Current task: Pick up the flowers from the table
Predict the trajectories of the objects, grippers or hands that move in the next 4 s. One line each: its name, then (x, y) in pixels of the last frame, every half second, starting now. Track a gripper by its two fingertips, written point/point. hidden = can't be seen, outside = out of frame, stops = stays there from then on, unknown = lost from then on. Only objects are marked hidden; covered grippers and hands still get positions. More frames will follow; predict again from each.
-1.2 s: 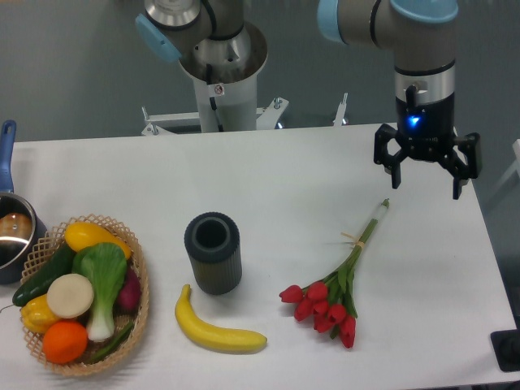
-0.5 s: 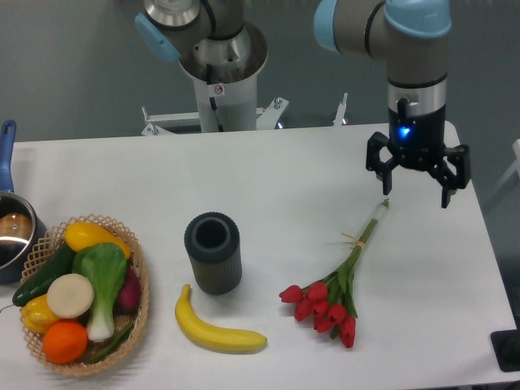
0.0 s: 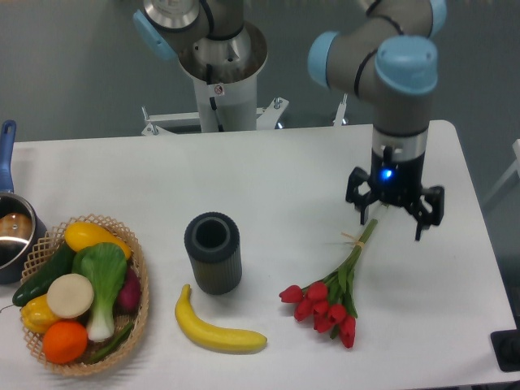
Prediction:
red tulip bouquet: (337, 283) (337, 283) (337, 283) (337, 283) (337, 283) (338, 284) (344, 288) (349, 293) (353, 297)
gripper: (416, 234)/(366, 221) (390, 268)/(346, 250) (384, 267)/(344, 247) (373, 266)/(335, 246) (365, 268)/(337, 253) (358, 266)/(344, 258) (360, 266)/(350, 261) (377, 273)/(367, 268) (371, 278)/(359, 272)

